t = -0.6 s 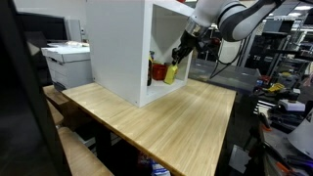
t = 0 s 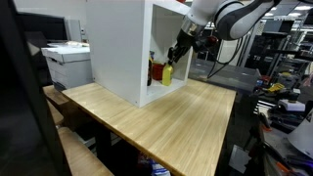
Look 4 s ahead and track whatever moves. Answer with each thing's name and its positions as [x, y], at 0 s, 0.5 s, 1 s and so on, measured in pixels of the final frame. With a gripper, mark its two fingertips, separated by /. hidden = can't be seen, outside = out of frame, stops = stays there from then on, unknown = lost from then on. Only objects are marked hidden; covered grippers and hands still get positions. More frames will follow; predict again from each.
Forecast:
gripper: [175, 62]/[170, 64] [178, 60]/[168, 63] [182, 64]/[172, 68] [191, 68]/[182, 72] [212, 72]/[207, 77] [230, 70]/[227, 75] [240, 67]/[237, 70] [236, 48]/[233, 51] [241, 47]/[241, 51]

